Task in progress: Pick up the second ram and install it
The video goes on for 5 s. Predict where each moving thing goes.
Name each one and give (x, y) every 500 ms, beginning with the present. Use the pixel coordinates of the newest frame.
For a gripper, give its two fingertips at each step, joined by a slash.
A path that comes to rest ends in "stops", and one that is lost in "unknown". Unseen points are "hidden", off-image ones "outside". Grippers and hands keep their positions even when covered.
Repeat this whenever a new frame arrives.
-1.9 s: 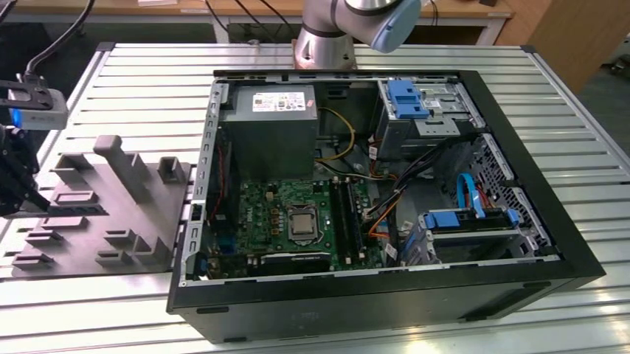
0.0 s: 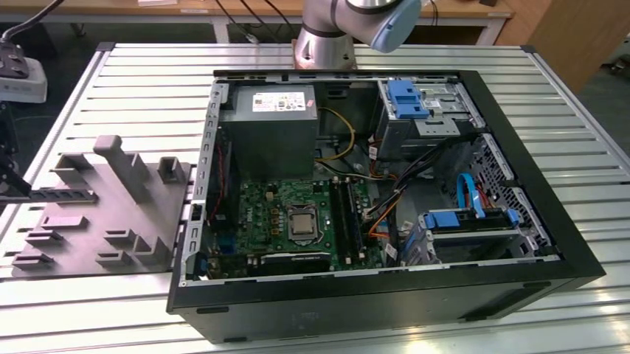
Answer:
blue RAM stick: (34, 197) (27, 189) (21, 182) (14, 176) (9, 171) (4, 167) (0, 163) (0, 159) (0, 157) stops
gripper: (29, 202)/(28, 203) (21, 196)/(20, 197) (12, 189)/(12, 190) (4, 183)/(4, 184) outside outside outside outside stops

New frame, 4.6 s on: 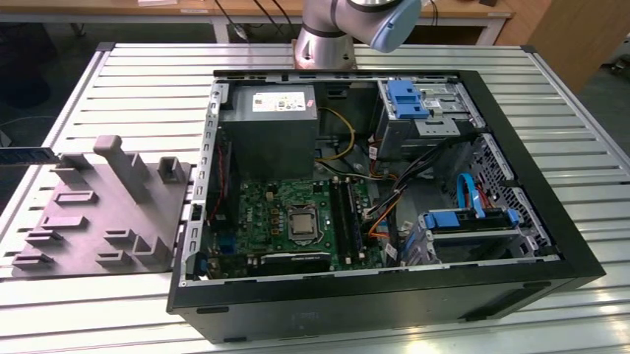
blue RAM stick: (0, 156) (0, 152) (0, 147) (0, 143) (0, 134) (0, 128) stops

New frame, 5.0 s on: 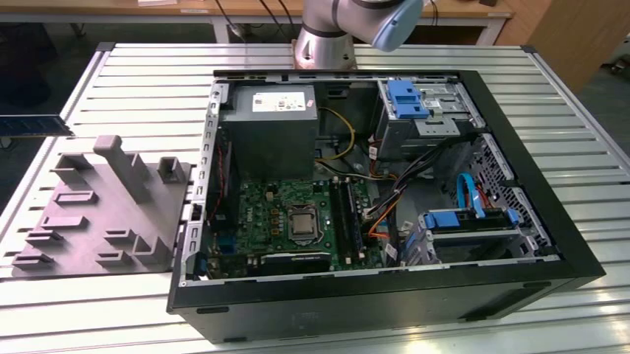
blue RAM stick: (0, 126) (13, 126) (25, 126) (40, 126) (57, 125) (76, 125) (96, 125) (115, 124) (132, 124) (150, 124) (167, 123)
gripper: outside (1, 133)/(0, 135) (18, 133)/(17, 134) (35, 132)/(34, 134) (53, 132)/(52, 133) (73, 131)/(72, 133) (93, 131)/(92, 132) (111, 130)/(111, 132) (128, 130)/(128, 131) (144, 130)/(144, 131) (162, 129)/(162, 130)

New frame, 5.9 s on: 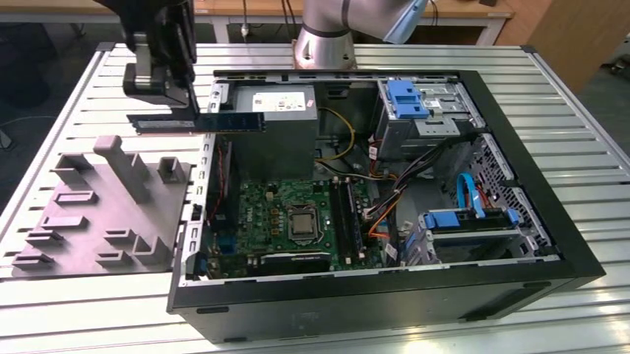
blue RAM stick: (198, 123) (212, 123) (226, 123) (239, 122) (250, 122) (261, 122) (271, 122) (282, 122) (295, 122) (301, 125) (304, 128)
gripper: (193, 128)/(192, 130) (207, 128)/(207, 129) (221, 128)/(221, 129) (234, 127)/(234, 128) (246, 127)/(246, 128) (257, 126)/(257, 128) (264, 126)/(264, 127) (278, 126)/(278, 127) (291, 127)/(291, 128) (297, 130)/(297, 131) (300, 132)/(300, 133)

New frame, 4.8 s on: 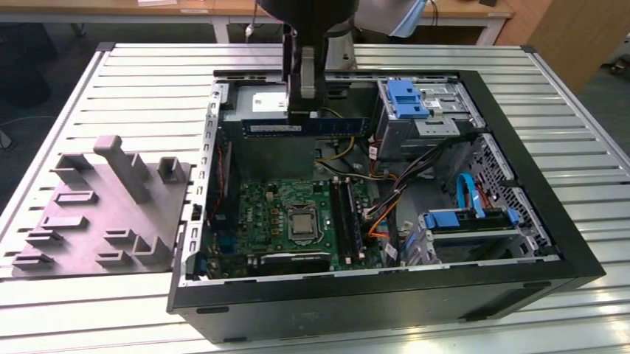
blue RAM stick: (304, 127) (305, 128) (305, 131) (304, 134) (304, 136) (304, 141) (303, 146) (303, 150) (303, 154) stops
gripper: (300, 131)/(300, 132) (300, 132)/(300, 133) (301, 134)/(301, 135) (301, 138)/(301, 139) (301, 141)/(301, 142) (301, 145)/(301, 146) (301, 150)/(301, 151) (301, 154)/(301, 155) (301, 159)/(301, 160) (301, 162)/(301, 163) (301, 164)/(301, 165)

